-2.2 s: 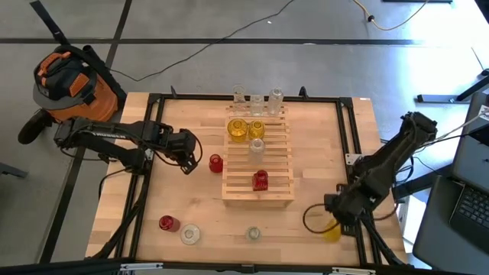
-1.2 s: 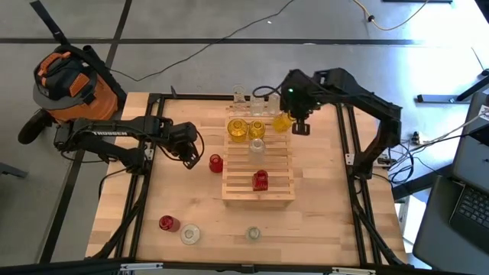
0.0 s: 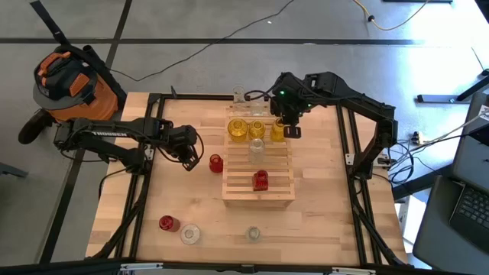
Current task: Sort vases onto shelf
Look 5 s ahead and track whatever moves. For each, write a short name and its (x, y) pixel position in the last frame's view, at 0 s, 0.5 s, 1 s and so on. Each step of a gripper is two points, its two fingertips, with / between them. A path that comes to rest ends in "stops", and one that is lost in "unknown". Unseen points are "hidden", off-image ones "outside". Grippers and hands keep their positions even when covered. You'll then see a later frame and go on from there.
round red vase: (216, 163) (216, 163) (216, 163) (216, 165) (217, 170) (215, 170) (214, 167) (226, 175) (228, 180) stops
robot's left gripper: (192, 157)/(192, 157) (192, 157)/(192, 157) (193, 158)/(193, 158) (204, 152)/(206, 154) (209, 160)/(214, 163) (202, 168)/(203, 168) (206, 157)/(206, 157) (222, 171)/(223, 171) (226, 170)/(228, 172) (227, 162)/(230, 165) (212, 167)/(213, 168)
robot's right gripper: (279, 122)/(279, 117) (279, 119)/(279, 114) (288, 116)/(289, 111) (303, 121)/(304, 117) (315, 122)/(316, 117) (326, 118)/(328, 113) (315, 126)/(317, 122) (315, 136)/(317, 132) (324, 131)/(325, 127) (325, 131)/(327, 127) (321, 133)/(323, 129)

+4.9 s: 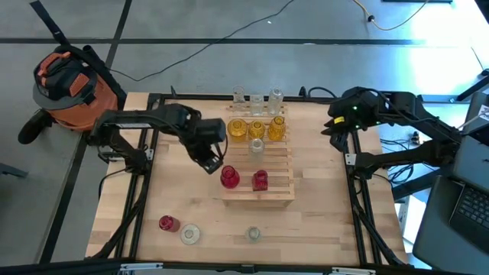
tall red bottle vase: (170, 224) (170, 224) (170, 224) (170, 224) (170, 224) (170, 224) (170, 224) (170, 185) (199, 168) (225, 153) (238, 145)
robot's left gripper: (208, 163)/(210, 165) (218, 174)/(218, 174) (225, 176)/(225, 176) (178, 190)/(178, 190) (159, 204)/(163, 211) (160, 216)/(166, 222) (162, 218)/(165, 221) (157, 199)/(158, 200) (188, 165)/(189, 166) (212, 146)/(213, 146) (226, 145)/(226, 145)
robot's right gripper: (322, 132)/(324, 128) (320, 138)/(322, 134) (320, 138)/(322, 134) (317, 136)/(319, 132) (315, 134)/(316, 130) (315, 135)/(316, 130) (315, 134)/(316, 130) (298, 132)/(298, 128) (270, 126)/(264, 118) (250, 140)/(243, 120) (244, 156)/(236, 138)

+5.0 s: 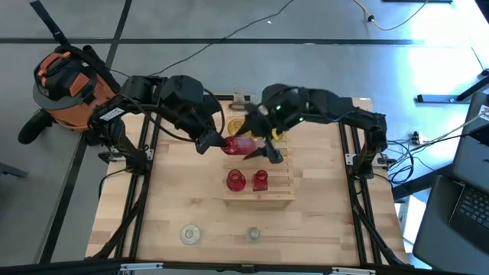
tall red bottle vase: (238, 145) (241, 145) (251, 136) (275, 138) (296, 145) (288, 162) (280, 177) stops
robot's left gripper: (226, 145)/(226, 145) (230, 145)/(230, 145) (223, 132)/(223, 136) (185, 86)/(188, 91) (199, 105)/(203, 110) (201, 105)/(206, 111) (203, 119)/(207, 125) (204, 120)/(208, 126) (205, 121)/(208, 127) (189, 149)/(191, 155) (181, 211)/(185, 215)
robot's right gripper: (244, 156)/(236, 138) (239, 159)/(232, 148) (246, 153)/(239, 141) (283, 142)/(279, 129) (290, 150)/(289, 142) (280, 167)/(280, 158) (272, 183)/(272, 173) (270, 185)/(271, 170) (276, 179)/(277, 164) (308, 160)/(303, 145) (316, 228)/(308, 217)

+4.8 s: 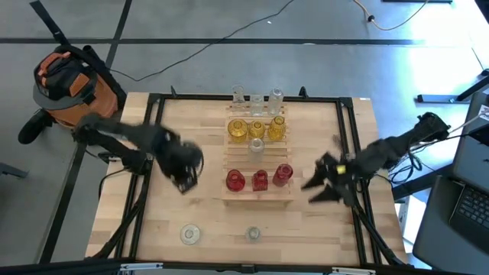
round clear vase: (190, 235) (190, 235) hidden (185, 148) (206, 140) (226, 146) (231, 154) (232, 155) (233, 155) stops
robot's left gripper: (181, 178)/(185, 183) (178, 226)/(183, 230) (183, 230)/(188, 234) (176, 191)/(178, 192) (197, 132)/(198, 133) (224, 145)/(225, 146) (227, 148)/(230, 152) (227, 140)/(232, 145) (207, 144)/(212, 149) (218, 147)/(223, 152) (207, 151)/(212, 155)
robot's right gripper: (309, 200)/(303, 191) (325, 248)/(317, 236) (333, 249)/(326, 237) (328, 239)/(322, 227) (317, 212)/(314, 201) (311, 209)/(308, 199) stops

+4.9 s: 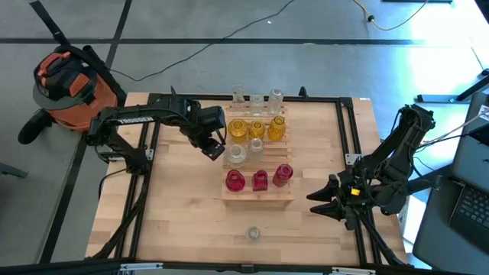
tall clear bottle vase: (253, 234) (253, 234) (253, 234) (253, 234) (246, 235) (251, 188) (267, 151) (283, 140) (278, 145) (277, 150) (277, 150)
robot's left gripper: (209, 148)/(214, 153) (189, 176)/(193, 182) (213, 226)/(217, 230) (205, 235)/(209, 240) (200, 236)/(204, 242) (203, 229)/(206, 235) (205, 226)/(208, 232) (207, 220)/(211, 226) stops
robot's right gripper: (311, 209)/(308, 200) (303, 240)/(301, 229) (284, 250)/(282, 239) (257, 239)/(257, 227) (238, 238)/(238, 234) (238, 214)/(237, 209) (261, 153)/(261, 149) (280, 133)/(281, 130) (271, 143)/(272, 140) (272, 147)/(273, 144) (272, 151)/(273, 145)

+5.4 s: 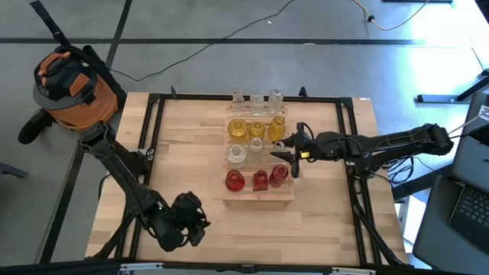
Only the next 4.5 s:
robot's left gripper: (207, 217)/(210, 223) (208, 216)/(211, 222) (216, 195)/(220, 201) (201, 124)/(203, 130) (187, 120)/(187, 125) (185, 133)/(184, 136) (194, 148)/(195, 153) stops
robot's right gripper: (271, 151)/(272, 145) (273, 152)/(275, 141) (298, 132)/(299, 120) (358, 114)/(356, 105) (346, 116)/(346, 109) (327, 124)/(327, 120) (304, 151)/(306, 143) (301, 159)/(302, 150) stops

